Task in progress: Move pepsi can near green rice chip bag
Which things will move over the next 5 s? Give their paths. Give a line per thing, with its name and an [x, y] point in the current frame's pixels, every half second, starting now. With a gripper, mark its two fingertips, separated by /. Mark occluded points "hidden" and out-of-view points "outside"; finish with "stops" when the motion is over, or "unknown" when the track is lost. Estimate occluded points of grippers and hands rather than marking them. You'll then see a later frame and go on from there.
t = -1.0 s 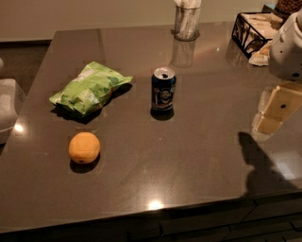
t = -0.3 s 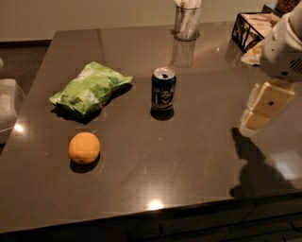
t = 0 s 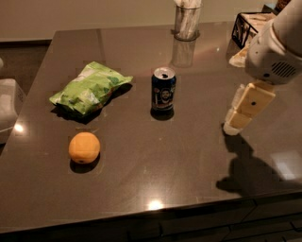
blue pepsi can: [164, 90] [164, 90] [164, 90] [164, 90] [164, 90] [163, 90] [161, 91] [154, 87] [141, 83] [134, 84] [126, 85]
robot gripper: [230, 130]/[232, 62] [207, 126]/[213, 64] [185, 122]/[194, 66] [176, 117]/[187, 64] [166, 111]/[180, 62] [158, 104]/[171, 63] [153, 95]/[159, 73] [145, 90]/[151, 70] [132, 86]/[138, 67] [124, 87]/[130, 68] [117, 88]/[123, 69]

